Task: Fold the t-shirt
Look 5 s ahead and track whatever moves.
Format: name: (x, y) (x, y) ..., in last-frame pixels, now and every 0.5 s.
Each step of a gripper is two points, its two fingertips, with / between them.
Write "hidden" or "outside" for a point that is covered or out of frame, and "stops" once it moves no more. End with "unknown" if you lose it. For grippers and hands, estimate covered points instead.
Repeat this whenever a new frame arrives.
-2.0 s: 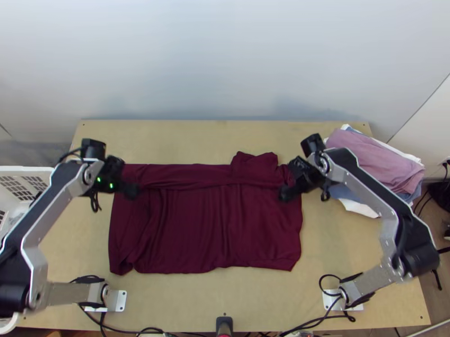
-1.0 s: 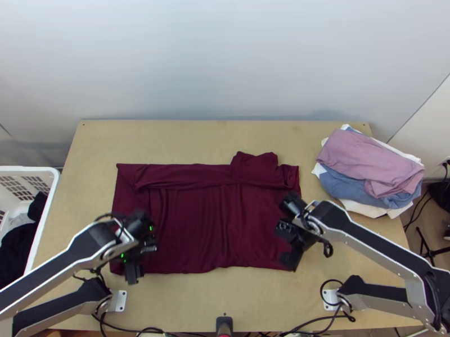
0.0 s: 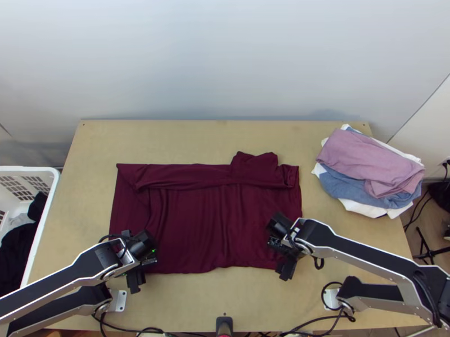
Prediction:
maroon t-shirt: (207, 216) (207, 216) (207, 214) (208, 204) (209, 193) (209, 189) stops
robot's left gripper: (139, 248)/(143, 270) (138, 249)/(142, 265) (138, 249)/(139, 250) (132, 223)/(132, 223) (135, 194)/(135, 194) (140, 176)/(140, 176) (138, 169)/(145, 178) (111, 141)/(130, 154) (102, 176)/(121, 177) (107, 187)/(124, 183) (129, 184)/(141, 179)
robot's right gripper: (280, 269)/(288, 246) (277, 263)/(282, 248) (279, 257)/(279, 256) (290, 239)/(290, 238) (289, 205)/(289, 205) (278, 181)/(278, 180) (276, 181)/(281, 174) (276, 176)/(291, 159) (267, 175)/(283, 159) (251, 184)/(260, 175) (248, 189)/(255, 180)

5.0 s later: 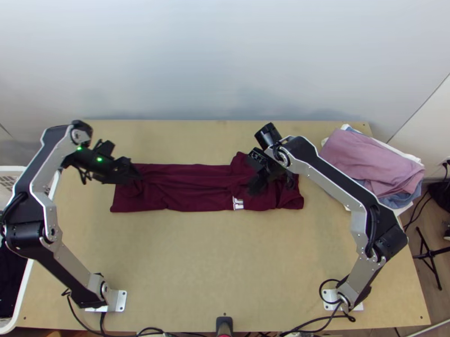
robot's left gripper: (129, 184)/(141, 179) (142, 191)/(154, 186) (139, 181)/(154, 179) (116, 158)/(132, 159) (113, 184)/(128, 182) (109, 195)/(123, 191) (114, 196)/(127, 190) (117, 195)/(129, 188) (126, 191)/(138, 183) (136, 188)/(144, 183) (145, 183)/(146, 183)
robot's right gripper: (248, 189)/(255, 180) (250, 192)/(257, 183) (251, 191)/(259, 181) (251, 190)/(259, 181) (252, 192)/(260, 183) (252, 194)/(260, 185) (250, 196)/(258, 187) (247, 192)/(250, 188) stops

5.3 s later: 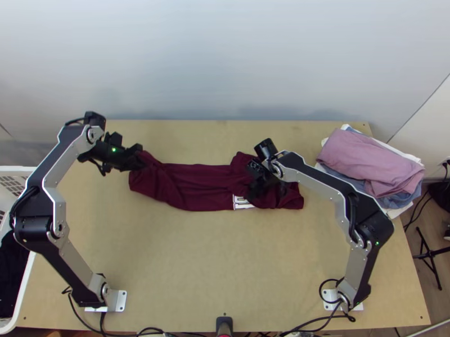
maroon t-shirt: (217, 183) (229, 182) (241, 182) (252, 182) (255, 183) stops
robot's left gripper: (146, 169)/(147, 169) (168, 158)/(168, 157) (212, 158)/(213, 158) (260, 167)/(260, 167) (279, 183)/(280, 183) (279, 185)/(297, 187) (241, 176)/(259, 181) (229, 180)/(234, 181) (232, 182)/(232, 182) (229, 181)/(229, 181) (226, 182)/(226, 182)
robot's right gripper: (251, 190)/(251, 189) (251, 196)/(264, 182) (276, 194)/(294, 180) (300, 212)/(322, 200) (312, 219)/(334, 210) (314, 225)/(336, 215) (313, 222)/(335, 212) (299, 191)/(301, 189) (268, 178)/(268, 178) (259, 187)/(259, 187) (294, 199)/(294, 199)

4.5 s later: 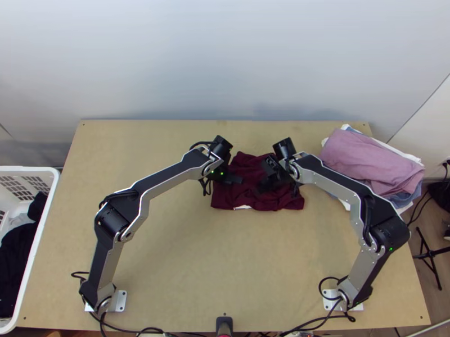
maroon t-shirt: (256, 183) (258, 185) (257, 185) (257, 185) (257, 185) (252, 185) (253, 178) (257, 169) (288, 145) (328, 121) (363, 105)
robot's left gripper: (229, 181)/(229, 181) (226, 182)/(226, 182) (222, 181)/(222, 181) (205, 163)/(224, 166) (181, 165)/(201, 167) (161, 171)/(181, 172) (146, 179)/(167, 179) (136, 184)/(157, 183) (131, 190)/(152, 190) (131, 192)/(152, 193) (128, 189)/(148, 190)
robot's right gripper: (259, 187)/(259, 187) (294, 199)/(294, 199) (301, 201)/(313, 195) (294, 196)/(312, 192) (286, 191)/(302, 189) (266, 192)/(281, 188) (258, 189)/(260, 188) (258, 165)/(259, 164) (285, 134)/(287, 133) (329, 106)/(332, 106) (366, 87)/(368, 88)

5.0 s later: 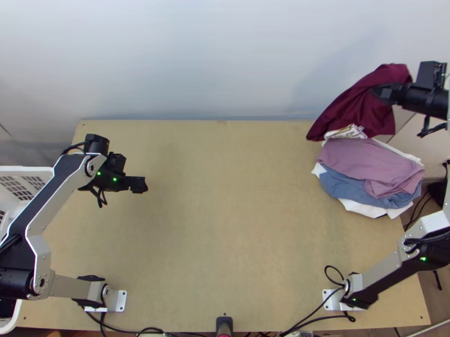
maroon t-shirt: (363, 105) (380, 128) (378, 156) (377, 164) stops
robot's left gripper: (128, 189)/(148, 190) (128, 190)/(148, 191) (130, 190)/(150, 191) (132, 190)/(152, 192) (129, 190)/(150, 192) (129, 190)/(149, 192) (124, 182)/(145, 185) (93, 164)/(118, 166) (77, 176)/(106, 179) (83, 195)/(111, 198) (93, 202)/(119, 205)
robot's right gripper: (366, 87)/(368, 88) (388, 109)/(391, 109) (400, 158)/(402, 158) (394, 182)/(408, 190) (412, 161)/(432, 171) (429, 167)/outside (442, 166)/outside (421, 160)/outside (396, 168)/(435, 175) (368, 187)/(407, 190) (349, 200)/(382, 201)

